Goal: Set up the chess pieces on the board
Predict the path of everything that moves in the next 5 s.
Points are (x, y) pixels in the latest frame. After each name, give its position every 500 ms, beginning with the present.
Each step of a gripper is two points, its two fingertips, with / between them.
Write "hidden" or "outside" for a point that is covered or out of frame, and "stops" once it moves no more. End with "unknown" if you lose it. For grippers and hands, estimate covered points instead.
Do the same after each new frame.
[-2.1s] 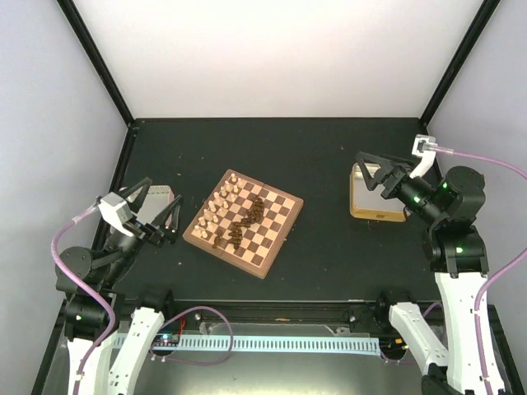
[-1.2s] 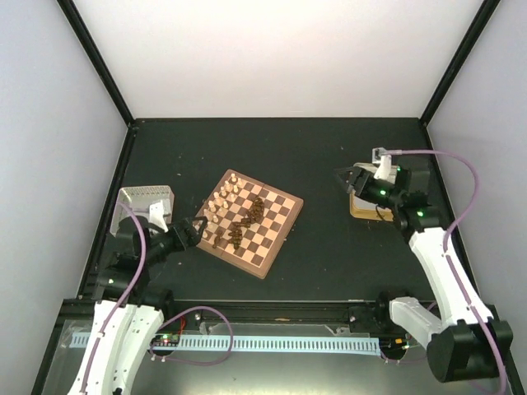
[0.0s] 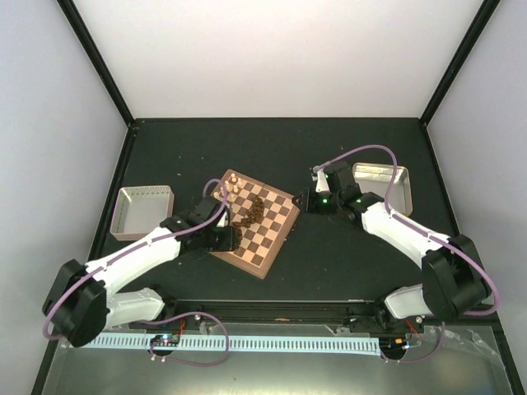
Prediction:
dark brown chess piece: (236, 245) hidden hidden hidden hidden hidden hidden hidden hidden hidden (279, 197)
left gripper: (234, 239)/(233, 248) (238, 239)/(235, 249) (238, 239)/(236, 248) (238, 239)/(236, 247) (244, 233)/(242, 239) (274, 199)/(270, 205) (287, 194)/(283, 200) (285, 194)/(280, 200) (283, 193)/(278, 198) (282, 190)/(277, 196) (268, 191)/(263, 199)
right gripper: (295, 197)/(296, 205) (295, 197)/(296, 205) (299, 197)/(301, 206) (304, 197)/(306, 207) (312, 197)/(314, 209) (332, 198)/(331, 212) (336, 200)/(333, 214) (338, 200)/(334, 214) (339, 200)/(336, 215) (336, 198)/(334, 214) (310, 197)/(312, 212)

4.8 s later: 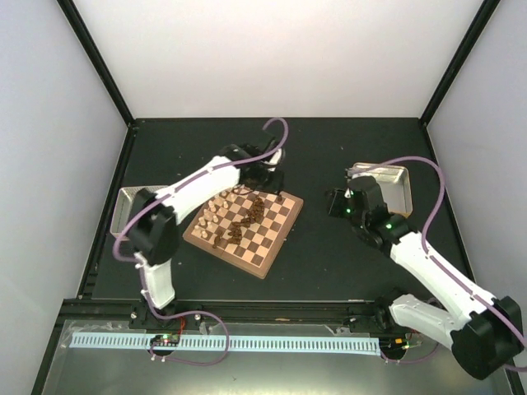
left gripper: (281, 186)/(276, 193) (241, 202)/(238, 213) (201, 192)/(205, 215) (183, 187)/(191, 215) (178, 191)/(184, 221) (181, 196)/(185, 223) (182, 197)/(186, 224) (192, 199)/(194, 224) (206, 203)/(205, 224) (238, 215)/(237, 224) (251, 218)/(249, 222)
right gripper: (328, 194)/(329, 211) (276, 203)/(278, 216) (239, 228)/(246, 237) (229, 233)/(237, 242) (229, 234)/(238, 243) (228, 235)/(235, 243) (227, 237)/(234, 244) (234, 239)/(240, 245) (244, 241)/(248, 246) (248, 229)/(250, 234) (249, 223)/(250, 228)

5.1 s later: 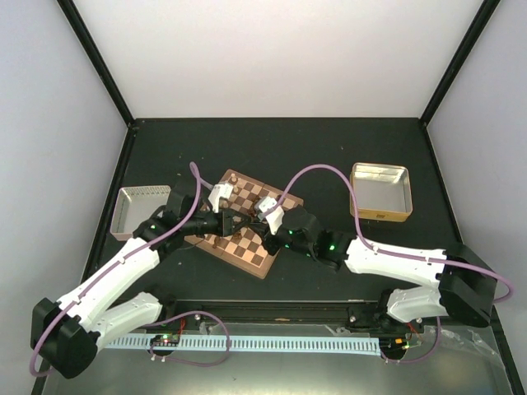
left gripper: (251, 218)/(249, 221) (249, 213)/(248, 216) (274, 208)/(271, 216) (283, 210)/(280, 217) (292, 211)/(289, 219) (295, 211)/(291, 220) (295, 211)/(291, 220) (280, 201)/(278, 216) (226, 191)/(229, 212) (206, 190)/(213, 212) (207, 192)/(214, 212)
right gripper: (249, 223)/(250, 228) (256, 224)/(260, 232) (320, 197)/(318, 213) (324, 198)/(321, 213) (326, 199)/(322, 215) (327, 199)/(323, 216) (328, 199)/(323, 216) (312, 201)/(311, 217) (261, 212)/(264, 225) (234, 228)/(241, 239) (233, 227)/(240, 238)

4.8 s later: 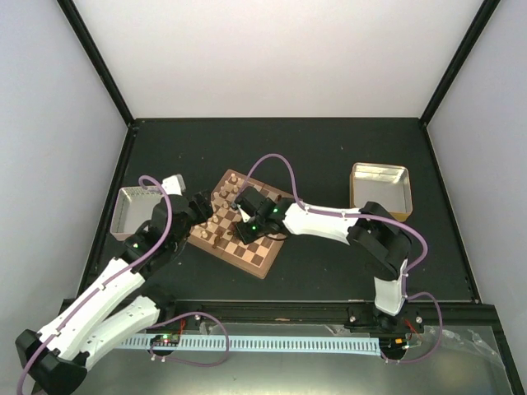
dark brown chess piece: (237, 232) (237, 232) (237, 232) (237, 232) (238, 232) (241, 229) (243, 227) (243, 225) (244, 222) (246, 221) hidden
left gripper: (206, 191)/(213, 212) (208, 193)/(214, 212) (211, 195)/(215, 214) (212, 196)/(215, 215) (215, 199)/(218, 217) (230, 214)/(232, 227) (240, 224)/(242, 231) (242, 223)/(242, 228) (242, 220)/(243, 224) (245, 218)/(245, 222) (247, 233)/(245, 240)
right gripper: (233, 227)/(240, 238) (233, 228)/(240, 239) (236, 230)/(242, 240) (235, 230)/(241, 238) (235, 229)/(240, 237) (241, 228)/(244, 235) (245, 226)/(246, 232) (245, 224)/(246, 228) (245, 220)/(246, 225) (247, 218)/(248, 223) (269, 210)/(271, 220)

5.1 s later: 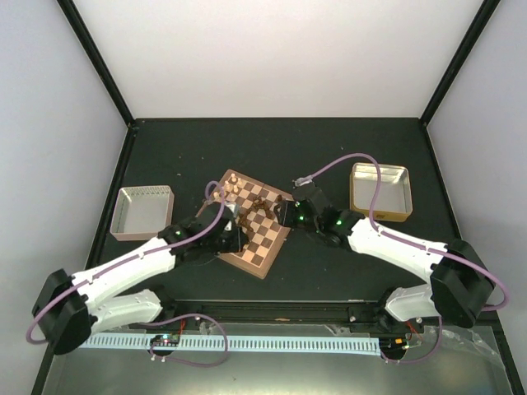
left gripper: (247, 237)/(245, 245) (254, 253)/(249, 260) (254, 252)/(249, 260) (253, 248)/(248, 257) (242, 226)/(240, 239) (220, 211)/(220, 229) (219, 210)/(220, 228) (221, 210)/(221, 227) (230, 210)/(229, 225) (240, 210)/(238, 221) (248, 210)/(246, 217)
right gripper: (275, 207)/(278, 219) (276, 207)/(278, 220) (277, 207)/(279, 220) (276, 208)/(279, 221) (271, 209)/(273, 222) (260, 211)/(264, 221) (257, 209)/(263, 221) (255, 208)/(261, 218) (253, 212)/(257, 220) (251, 216)/(254, 222) (248, 219)/(250, 223)

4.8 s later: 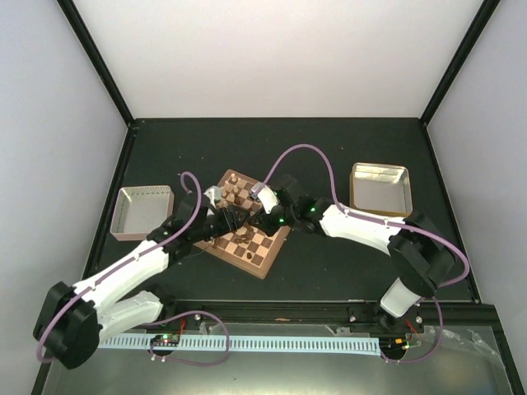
left gripper: (248, 211)/(245, 219) (249, 209)/(248, 214) (249, 208)/(248, 213) (251, 209)/(249, 215) (254, 210)/(251, 217) (256, 204)/(253, 211) (257, 207)/(255, 213) (258, 212)/(255, 216) (257, 204)/(255, 208) (252, 188)/(250, 193) (249, 181)/(247, 186)
right gripper: (249, 218)/(251, 223) (246, 220)/(249, 224) (248, 222)/(251, 226) (256, 224)/(259, 229) (259, 224)/(262, 230) (258, 224)/(261, 230) (255, 221)/(257, 225) (255, 218)/(255, 223) (264, 209)/(255, 219) (260, 198)/(257, 204) (255, 189)/(255, 194)

